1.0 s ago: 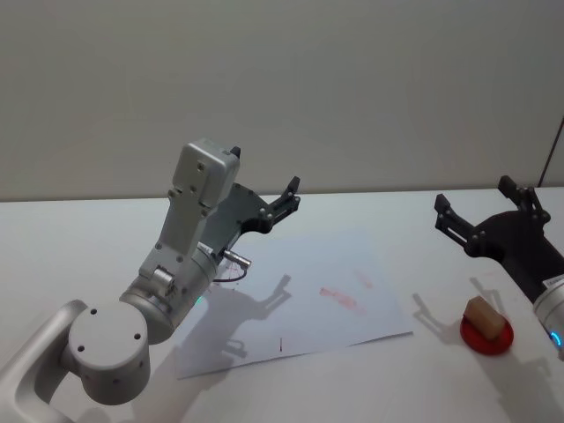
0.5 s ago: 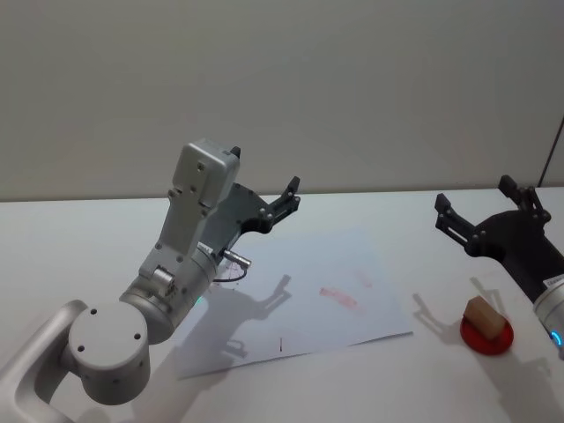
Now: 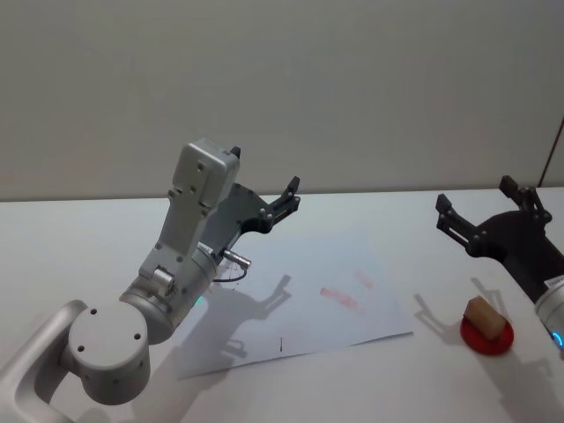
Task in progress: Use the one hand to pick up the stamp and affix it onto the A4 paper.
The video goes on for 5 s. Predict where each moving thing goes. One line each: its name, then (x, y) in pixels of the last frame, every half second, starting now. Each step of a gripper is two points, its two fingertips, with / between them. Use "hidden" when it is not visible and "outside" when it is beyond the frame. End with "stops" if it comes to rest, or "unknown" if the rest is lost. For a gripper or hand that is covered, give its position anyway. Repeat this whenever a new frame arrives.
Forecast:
wooden block stamp: (485, 318) (485, 318) (485, 318) (485, 318) (485, 318) (485, 318) (485, 318) (484, 314) (474, 265) (420, 246) (376, 269)
robot's right gripper: (440, 202)/(500, 184) (500, 242)/(562, 228) (535, 286)/outside (501, 307)/(557, 287) (480, 325)/(531, 303) (466, 327)/(511, 305) (471, 322)/(495, 310) (478, 316)/(489, 310) (468, 267)/(479, 260) (417, 248)/(426, 241) (368, 275)/(376, 268)

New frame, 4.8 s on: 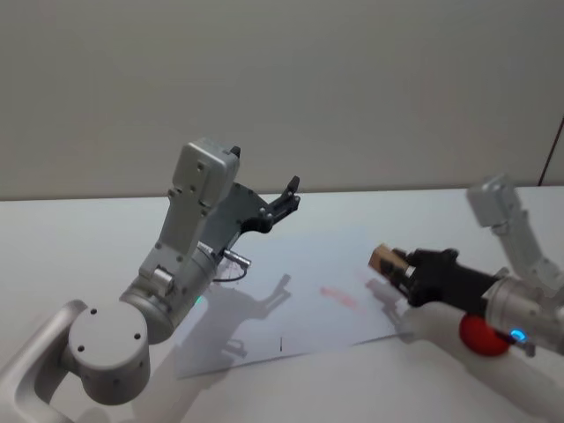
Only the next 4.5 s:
wooden block stamp: (389, 263) (355, 278) (354, 278) (398, 272) (441, 265) (478, 265) (491, 294) (499, 318) (494, 319) (493, 321)
robot's right gripper: (383, 267)/(391, 260) (350, 281)/(358, 274) (351, 282)/(358, 274) (367, 244)/(375, 237) (432, 224)/(442, 218) (477, 270)/(488, 265) (498, 307)/(509, 302) (493, 318)/(504, 313) (477, 322)/(498, 311) (464, 329)/(506, 306)

